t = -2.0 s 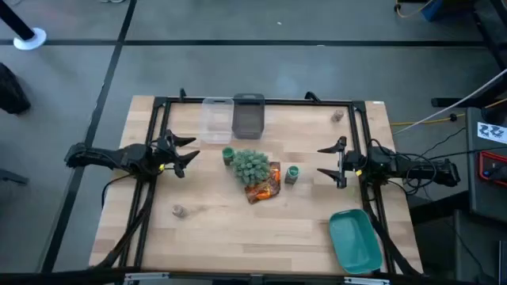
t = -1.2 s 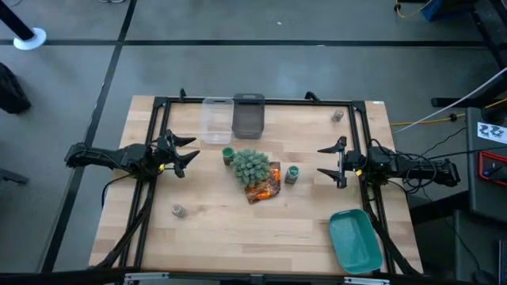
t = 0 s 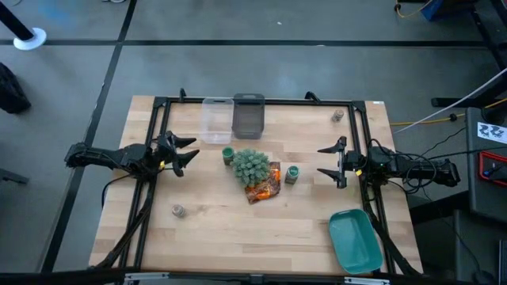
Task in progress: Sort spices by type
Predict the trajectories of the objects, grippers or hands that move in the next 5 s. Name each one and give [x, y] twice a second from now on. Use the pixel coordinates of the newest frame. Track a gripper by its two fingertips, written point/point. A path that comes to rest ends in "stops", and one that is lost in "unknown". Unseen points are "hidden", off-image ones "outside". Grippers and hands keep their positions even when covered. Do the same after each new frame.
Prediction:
green-lidded spice jar: [228, 156] [228, 156] [228, 156] [228, 156] [228, 156] [228, 156] [228, 156] [228, 156] [230, 155] [228, 154] [221, 131]
robot's left gripper: [196, 140]/[199, 150] [199, 153]/[197, 164] [199, 161]/[194, 170] [207, 168]/[207, 178] [212, 159]/[215, 171] [215, 150]/[220, 160] [219, 147]/[224, 157] [229, 148]/[233, 159] [233, 146]/[236, 157] [232, 146]/[234, 155] [221, 120]/[226, 128]

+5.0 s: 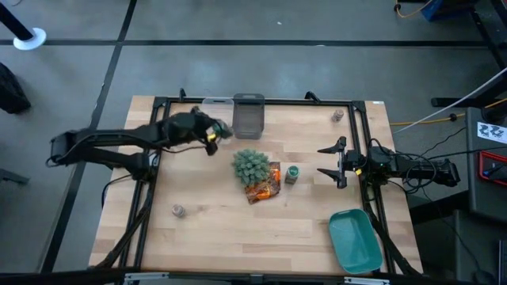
green-lidded spice jar: [221, 131] [215, 120] [218, 126] stops
green-lidded spice jar: [292, 175] [292, 175] [292, 175] [292, 175] [292, 175] [292, 175] [292, 175] [292, 175] [291, 173] [279, 157] [254, 127]
robot's left gripper: [221, 120]/[226, 128] [217, 113]/[222, 120] [220, 119]/[225, 127] [218, 119]/[226, 126] [218, 114]/[226, 122] [214, 106]/[223, 114] [213, 106]/[221, 114] [210, 112]/[218, 120] [210, 112]/[218, 120] [210, 112]/[219, 120] [208, 107]/[217, 115]
robot's right gripper: [316, 168]/[317, 151] [316, 168]/[317, 151] [316, 168]/[317, 151] [316, 168]/[317, 151] [319, 164]/[319, 148] [316, 163]/[317, 146] [299, 170]/[300, 155] [289, 179]/[290, 164] [287, 174]/[288, 163] [277, 158]/[279, 148] [253, 125]/[255, 114]

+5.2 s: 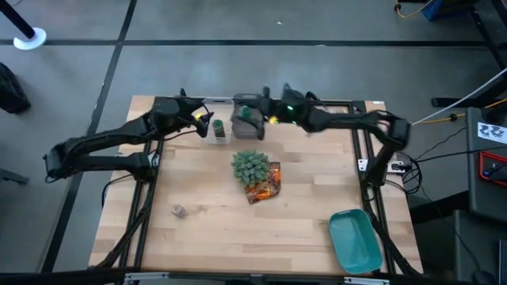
green-lidded spice jar: [242, 114] [227, 107] [228, 108] [228, 111] [226, 112] [224, 113] [223, 119] [223, 123] stops
robot's left gripper: [205, 104]/[213, 112] [201, 102]/[210, 111] [201, 105]/[209, 114] [201, 105]/[209, 113] [201, 106]/[209, 114] [201, 107]/[209, 115] [201, 107]/[209, 116] [200, 108]/[209, 117] [207, 126]/[212, 138] [182, 173]/[184, 183] [177, 191]/[183, 200]
robot's right gripper: [237, 116]/[239, 105] [219, 103]/[222, 94] [221, 107]/[224, 99] [223, 111]/[227, 103] [219, 111]/[223, 103] [216, 114]/[219, 106] [216, 118]/[219, 111] [215, 122]/[219, 114] [215, 123]/[220, 114] [216, 122]/[220, 112] [230, 129]/[232, 117]

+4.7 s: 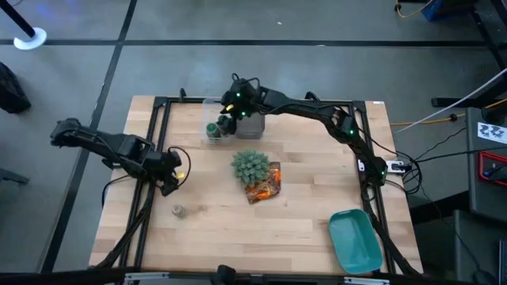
small glass shaker: [179, 211] [179, 211] hidden hidden hidden hidden hidden hidden hidden hidden [245, 120]
robot's left gripper: [174, 179]/[178, 188] [175, 199]/[182, 207] [176, 210]/[184, 218] [185, 208]/[190, 216] [206, 202]/[209, 209] [235, 161]/[237, 169] [250, 114]/[253, 121] [245, 112]/[249, 118] [244, 115]/[248, 121] [245, 112]/[249, 121] [242, 99]/[246, 109]
robot's right gripper: [217, 124]/[221, 114] [240, 135]/[241, 123] [247, 146]/[248, 133] [269, 149]/[269, 135] [273, 140]/[273, 126] [293, 122]/[295, 109] [306, 128]/[309, 115] [301, 122]/[305, 109] [303, 119]/[308, 106] [304, 119]/[308, 107] [322, 116]/[328, 105]

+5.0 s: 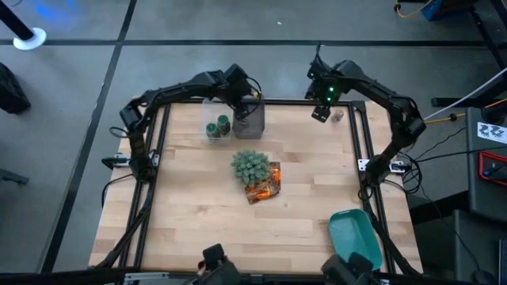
small glass shaker: [337, 116] [337, 116] [337, 116] [337, 116] [337, 116] [333, 116] [317, 116] [272, 124] [259, 116] [257, 119] [256, 121]
robot's left gripper: [242, 99]/[246, 109] [236, 95]/[241, 105] [238, 97]/[242, 107] [239, 99]/[243, 109] [240, 101]/[244, 111] [228, 102]/[232, 112] [217, 129]/[220, 140] [224, 154]/[225, 164] [227, 152]/[229, 163] stops
robot's right gripper: [322, 116]/[328, 105] [332, 111]/[341, 104] [333, 112]/[342, 106] [336, 117]/[344, 109] [335, 119]/[341, 114] [335, 123]/[340, 118] [314, 121]/[319, 116] [272, 127]/[274, 120] [259, 120]/[260, 112] [255, 120]/[256, 112] [257, 127]/[259, 119]

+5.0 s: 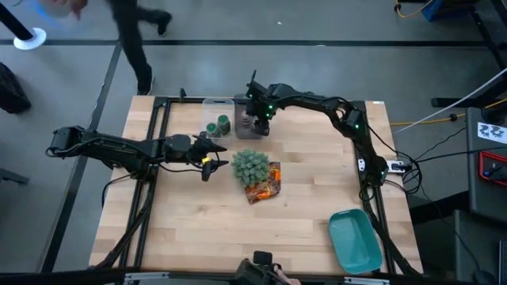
orange spice packet: [262, 183] [262, 183] [262, 183] [262, 183] [262, 183] [262, 183] [262, 183] [262, 183] [263, 183] [267, 183] [274, 185]
robot's left gripper: [227, 151]/[229, 162] [227, 151]/[229, 162] [227, 151]/[229, 162] [227, 151]/[229, 162] [229, 157]/[230, 169] [230, 156]/[231, 168] [230, 156]/[231, 167] [230, 156]/[231, 168] [230, 156]/[231, 168] [230, 157]/[231, 168] [230, 161]/[230, 173]
robot's right gripper: [257, 127]/[259, 119] [255, 126]/[257, 117] [256, 126]/[258, 117] [267, 120]/[270, 111] [266, 162]/[266, 151] [275, 203]/[272, 190] [276, 203]/[273, 192] [275, 198]/[273, 187] [274, 194]/[273, 185] [275, 192]/[275, 191] [279, 190]/[279, 189]

